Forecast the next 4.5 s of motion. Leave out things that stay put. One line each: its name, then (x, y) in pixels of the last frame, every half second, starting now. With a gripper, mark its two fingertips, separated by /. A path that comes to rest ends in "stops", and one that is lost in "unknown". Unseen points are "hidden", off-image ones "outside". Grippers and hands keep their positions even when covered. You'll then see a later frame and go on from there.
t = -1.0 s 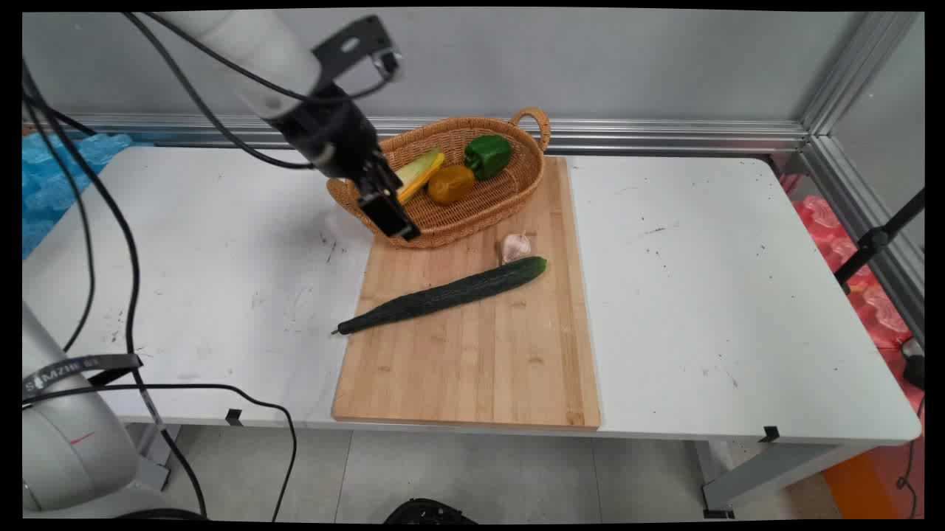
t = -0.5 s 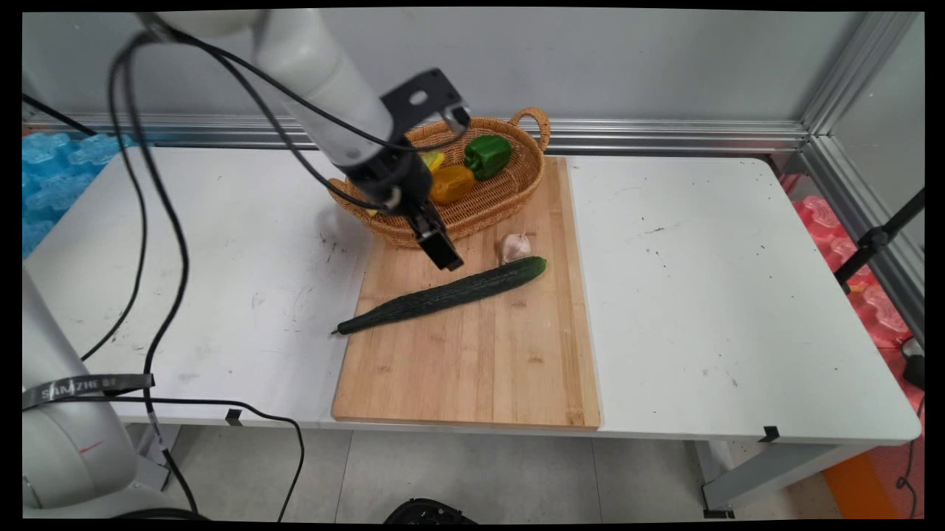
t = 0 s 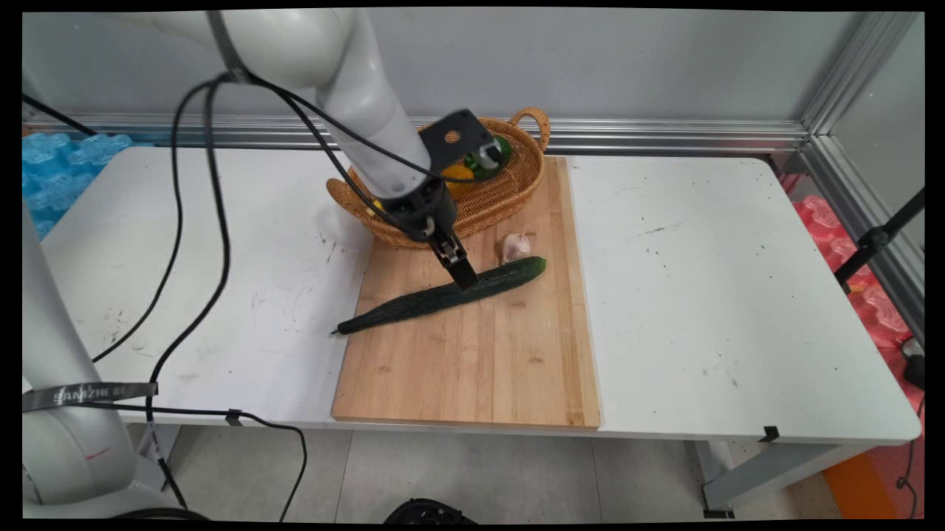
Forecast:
long dark green cucumber: (447, 294) (447, 294) (447, 294) (445, 282) (446, 250) (459, 194) (481, 150) (493, 156) (500, 164) (493, 181)
robot gripper: (468, 286)/(467, 274) (471, 307)/(461, 284) (463, 307)/(456, 286) (456, 295)/(448, 274) (452, 263)/(444, 242) (465, 205)/(457, 185) (489, 160)/(480, 143) (500, 164)/(491, 147) (506, 172)/(497, 155) (498, 189)/(490, 173)

